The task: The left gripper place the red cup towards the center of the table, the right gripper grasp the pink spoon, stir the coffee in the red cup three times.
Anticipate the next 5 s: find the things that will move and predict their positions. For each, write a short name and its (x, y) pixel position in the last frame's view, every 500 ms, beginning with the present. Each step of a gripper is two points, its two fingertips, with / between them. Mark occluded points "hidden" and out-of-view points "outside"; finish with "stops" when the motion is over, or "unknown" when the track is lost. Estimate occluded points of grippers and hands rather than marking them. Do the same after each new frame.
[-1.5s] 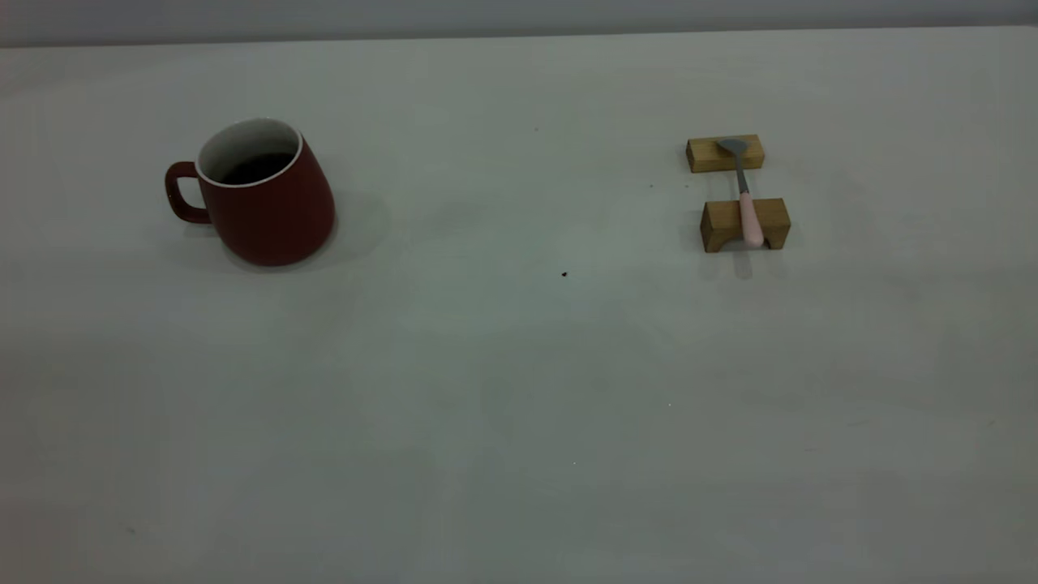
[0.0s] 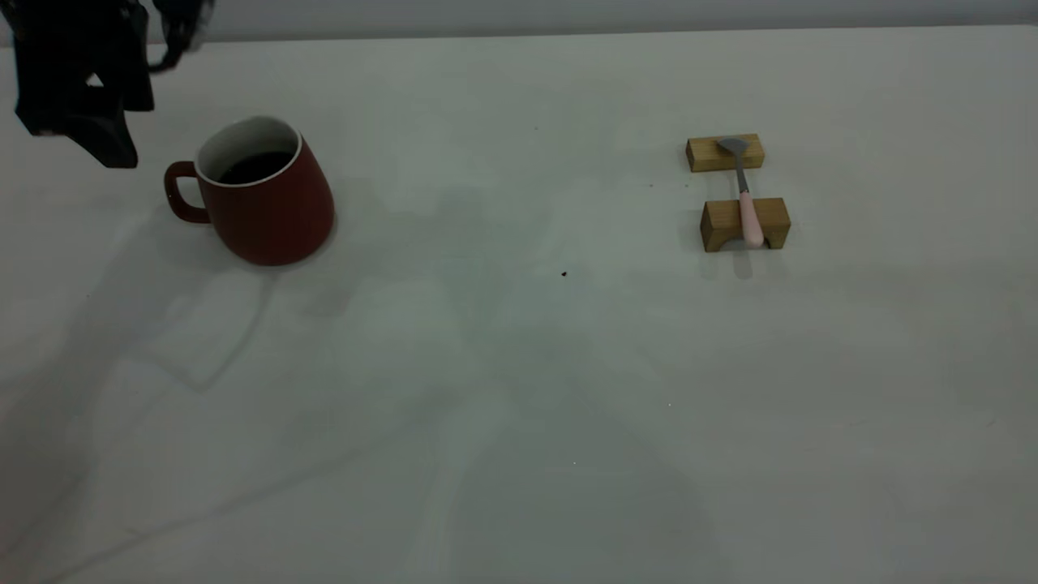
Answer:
red cup: (258, 193) (258, 193) (266, 195) (322, 195) (406, 199) (454, 203) stops
robot's left gripper: (141, 108)/(121, 165) (178, 151)/(157, 206) (214, 160)/(195, 209) (263, 170)/(255, 198) (357, 180)/(350, 209) (410, 190)/(404, 219) (419, 171)/(407, 238) outside outside outside outside

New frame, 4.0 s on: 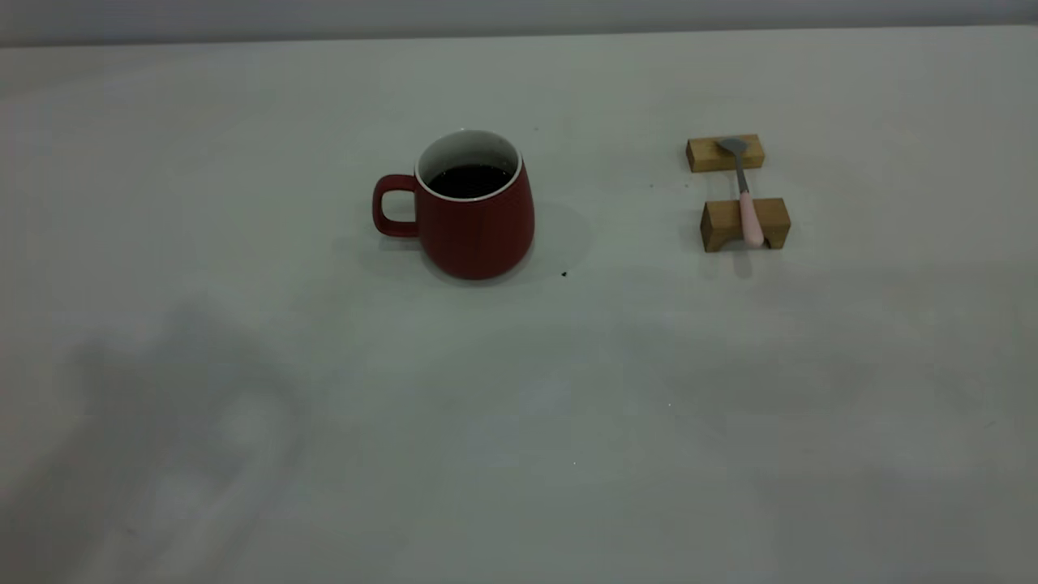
robot's right gripper: outside outside outside outside outside outside outside (788, 172)/(875, 155) (733, 213)/(811, 198) (721, 241)/(796, 227) (724, 260)/(791, 247)

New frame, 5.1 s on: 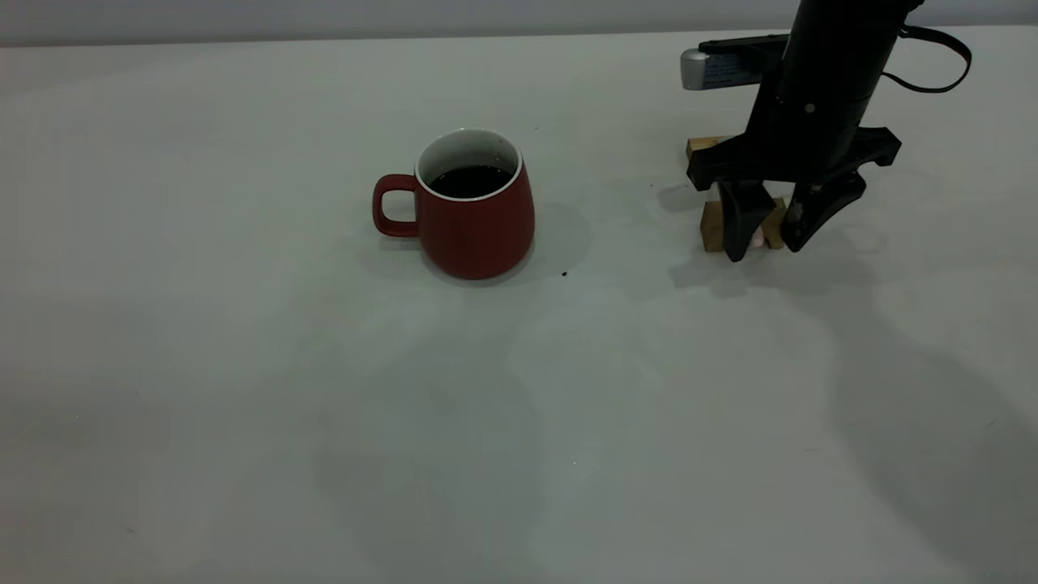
red cup: (462, 204) (462, 204) (462, 204) (462, 204) (462, 204) (462, 204) (462, 204) (462, 204) (462, 204) (462, 196) (464, 174)
pink-handled spoon: (743, 191) (742, 180) (604, 98) (468, 23) (438, 123) (460, 138) (444, 150) (440, 151) (461, 163) (458, 156) (459, 140)
robot's right gripper: (730, 258)/(786, 248) (761, 238)/(776, 234) (619, 44)/(636, 56) outside (376, 42)/(372, 55) (415, 70)/(412, 83) (390, 67)/(388, 81) (412, 102)/(409, 113) (436, 91)/(435, 104) (400, 96)/(401, 112) (408, 93)/(413, 111)

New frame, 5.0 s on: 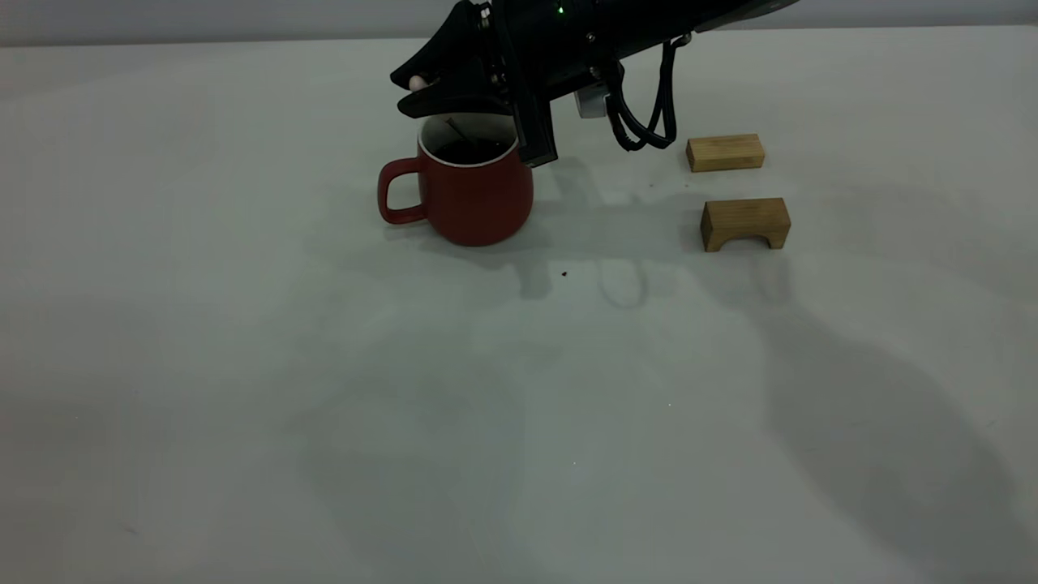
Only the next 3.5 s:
robot's right gripper: (408, 93)/(413, 111) (417, 93)/(420, 112) (411, 68)/(427, 137) outside outside outside outside outside

